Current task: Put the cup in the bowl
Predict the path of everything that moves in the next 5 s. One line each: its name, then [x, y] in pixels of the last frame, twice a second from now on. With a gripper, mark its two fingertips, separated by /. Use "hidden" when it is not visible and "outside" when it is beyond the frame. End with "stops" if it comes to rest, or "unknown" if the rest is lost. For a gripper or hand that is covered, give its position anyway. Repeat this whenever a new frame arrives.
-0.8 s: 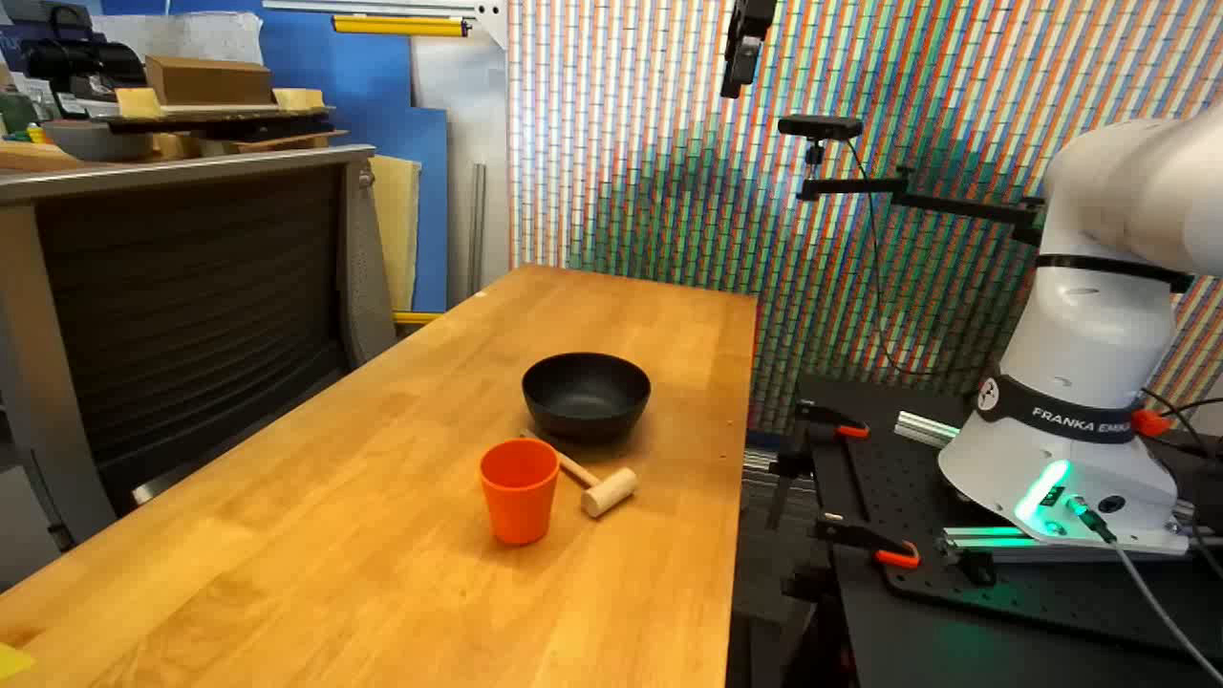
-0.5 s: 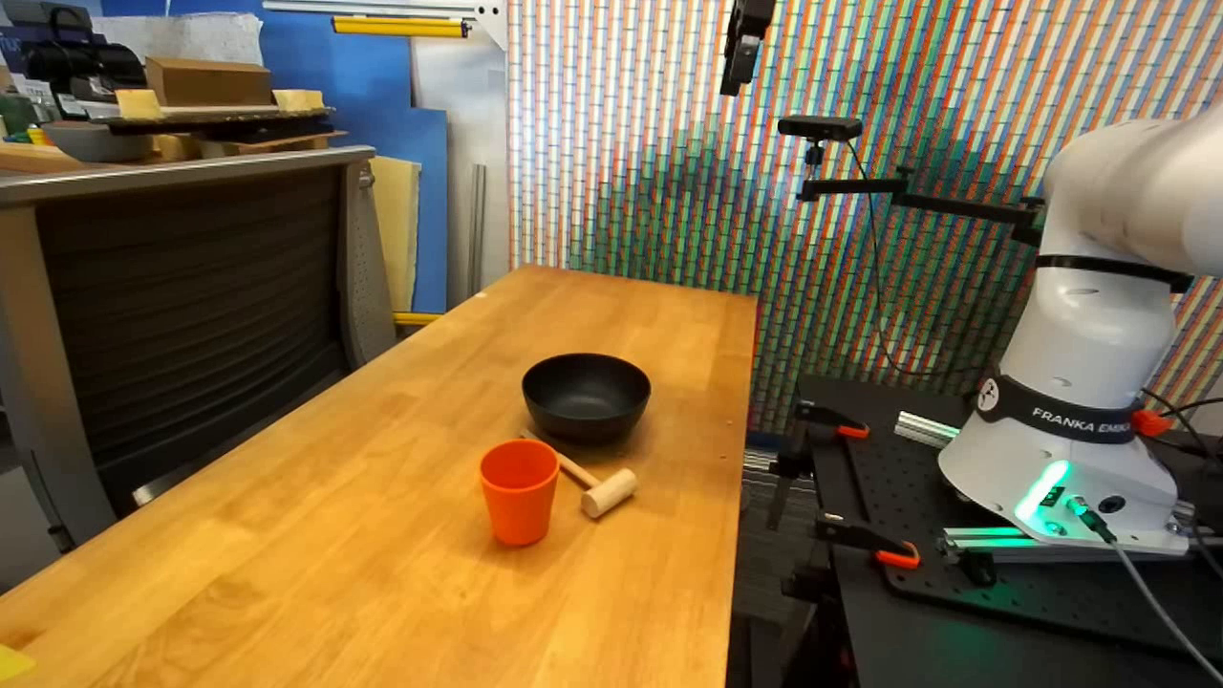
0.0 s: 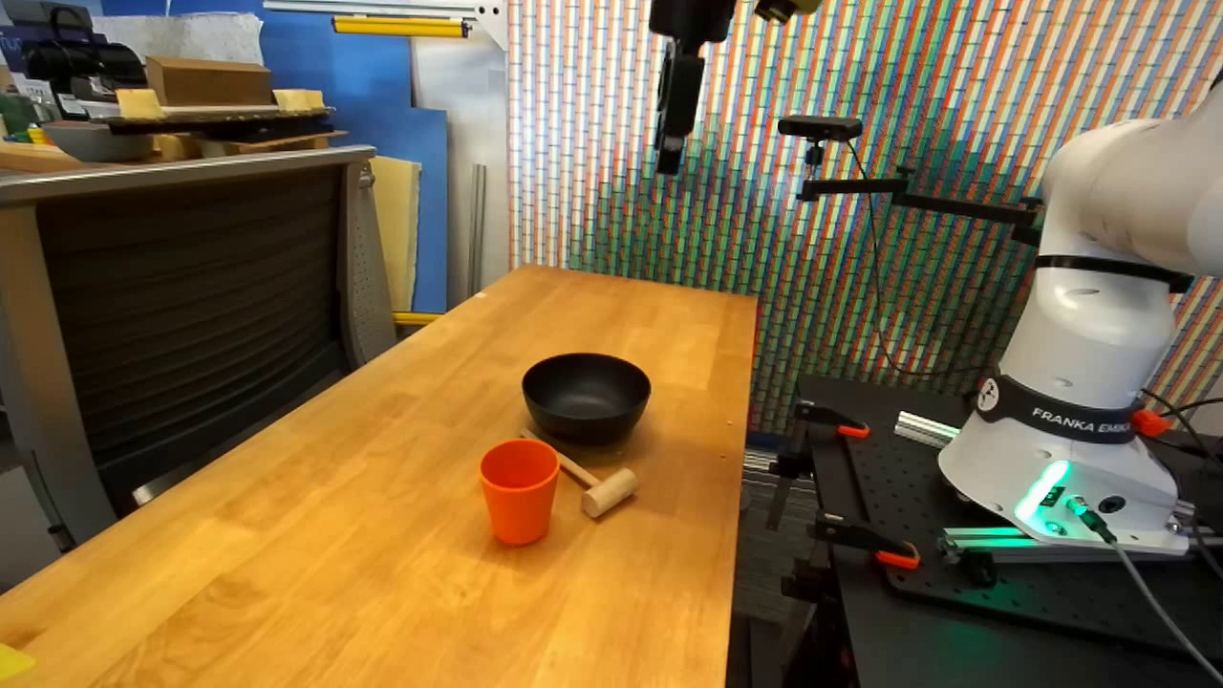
orange plastic cup: [520, 491] [520, 491] [520, 491] [520, 490] [524, 489] [542, 484] [537, 401] [585, 274] [618, 345] [615, 385] [605, 393]
gripper: [664, 147]/[668, 170] [608, 257]/[610, 303] [579, 343]/[577, 395] [530, 386]/[524, 445] [546, 408]/[540, 452] [564, 461]/[561, 472] [557, 384]/[556, 387] [608, 260]/[606, 262] [656, 328]/[654, 330] [636, 379]/[635, 381] [616, 365]/[604, 380]

